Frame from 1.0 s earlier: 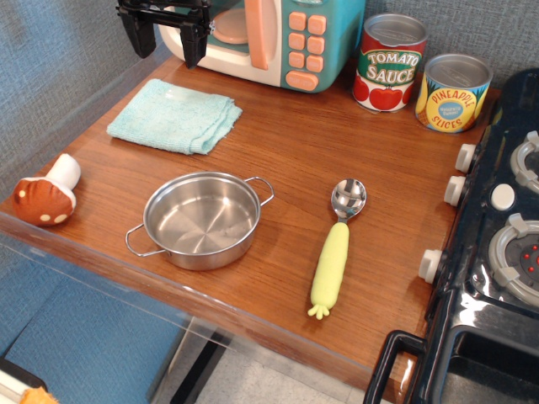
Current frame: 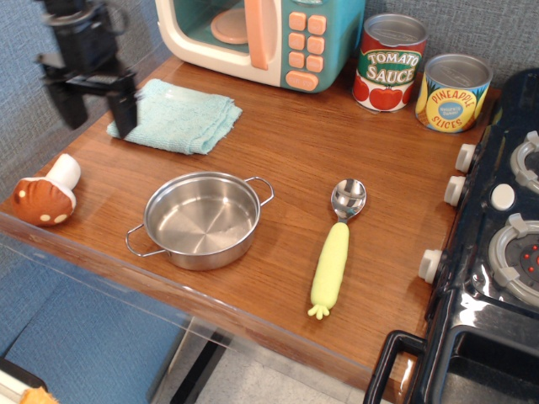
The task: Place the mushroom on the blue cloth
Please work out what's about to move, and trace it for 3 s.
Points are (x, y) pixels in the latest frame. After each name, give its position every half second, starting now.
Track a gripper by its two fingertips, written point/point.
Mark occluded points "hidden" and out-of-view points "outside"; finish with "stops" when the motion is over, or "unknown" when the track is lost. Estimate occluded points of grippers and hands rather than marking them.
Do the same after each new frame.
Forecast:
plush toy mushroom: (48, 194) (44, 193) (41, 193) (53, 176) (101, 102) (158, 93) (180, 102)
black robot gripper: (75, 128)/(124, 137) (58, 155)/(103, 166) (41, 182)/(82, 194) (53, 169)/(83, 179) (101, 94)/(129, 103) (154, 86)/(182, 93) (172, 71)/(212, 82)

